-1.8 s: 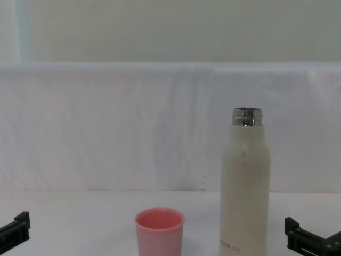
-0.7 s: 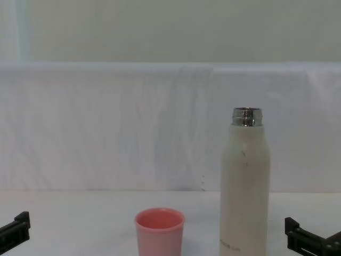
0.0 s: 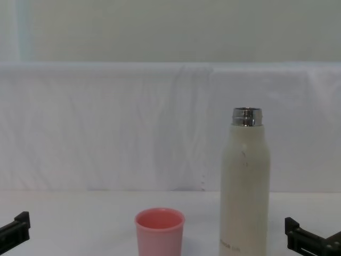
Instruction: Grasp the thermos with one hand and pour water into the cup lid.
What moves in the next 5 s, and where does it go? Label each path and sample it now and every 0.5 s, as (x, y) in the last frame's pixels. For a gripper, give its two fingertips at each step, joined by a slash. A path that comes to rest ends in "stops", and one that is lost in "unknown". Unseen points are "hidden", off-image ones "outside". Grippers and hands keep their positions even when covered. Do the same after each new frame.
robot's right gripper: (287, 218)/outside (286, 215)/(340, 207) (273, 211)/(324, 204) (256, 206)/(303, 200) (243, 195)/(288, 190) (236, 192)/(281, 186) (233, 188)/(278, 183) (233, 189)/(276, 184) (229, 187)/(272, 182) (225, 186)/(268, 181) (224, 184)/(266, 179)

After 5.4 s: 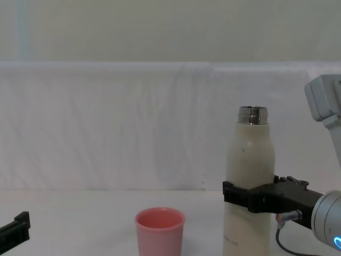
cream thermos bottle: (250, 189) (250, 189) (250, 189) (252, 184) (256, 178) (267, 171) (269, 175) (268, 179) (261, 185) (252, 189) (246, 193)
robot's right gripper: (225, 183)/(266, 177) (225, 183)/(266, 178) (226, 183)/(265, 177) (226, 181)/(265, 176) (231, 170)/(271, 164) (243, 167)/(284, 152) (247, 179)/(285, 153) (242, 189)/(276, 157) (237, 198)/(267, 162) (227, 204)/(254, 163) (226, 208)/(250, 166)

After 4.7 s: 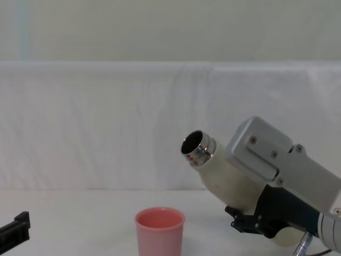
cream thermos bottle: (248, 191) (244, 194) (241, 196) (240, 198) (242, 198) (243, 200) (241, 200) (239, 198) (238, 197) (240, 196) (241, 194)
robot's right gripper: (227, 206)/(252, 165) (227, 210)/(250, 166) (226, 214)/(246, 170) (223, 216)/(240, 171) (228, 215)/(242, 170) (230, 218)/(243, 171) (230, 219)/(240, 173) (228, 217)/(236, 170) (228, 217)/(235, 169) (231, 215)/(236, 168) (233, 214)/(237, 166)

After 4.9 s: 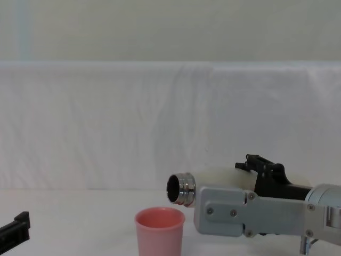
cream thermos bottle: (241, 195) (241, 194) (240, 194) (240, 193) (238, 191) (237, 189) (236, 188) stops
robot's right gripper: (233, 214)/(237, 167) (233, 212)/(237, 165) (234, 212)/(236, 165) (234, 212)/(236, 165) (233, 210)/(234, 163) (231, 209)/(232, 162) (230, 207)/(230, 159) stops

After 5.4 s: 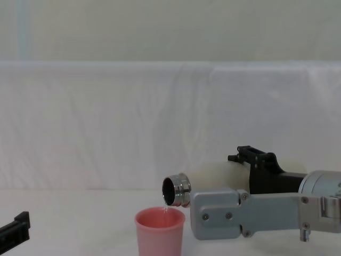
cream thermos bottle: (235, 186) (235, 186) (235, 187) (235, 187) (239, 183) (245, 178) (250, 173) (258, 160) (264, 156) (267, 161) (268, 170)
robot's right gripper: (231, 206)/(229, 159) (231, 206)/(229, 159) (230, 207)/(229, 159) (230, 207)/(228, 160) (229, 206)/(228, 159) (230, 200)/(238, 154) (237, 190)/(254, 145) (240, 173)/(267, 133) (243, 164)/(277, 132) (242, 164)/(280, 141) (243, 167)/(283, 154)

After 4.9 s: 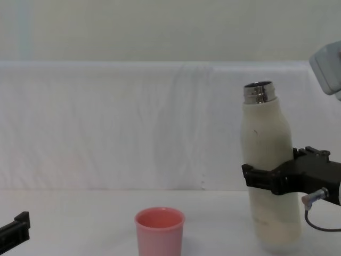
cream thermos bottle: (269, 169) (262, 174) (253, 179) (248, 182) (247, 184) (247, 186) (244, 188) (244, 189) stops
robot's right gripper: (244, 166)/(284, 152) (237, 171)/(277, 162) (229, 171)/(268, 167) (222, 175)/(261, 170) (223, 177)/(262, 172) (223, 179)/(261, 174) (220, 183)/(258, 176) (218, 187)/(257, 179) stops

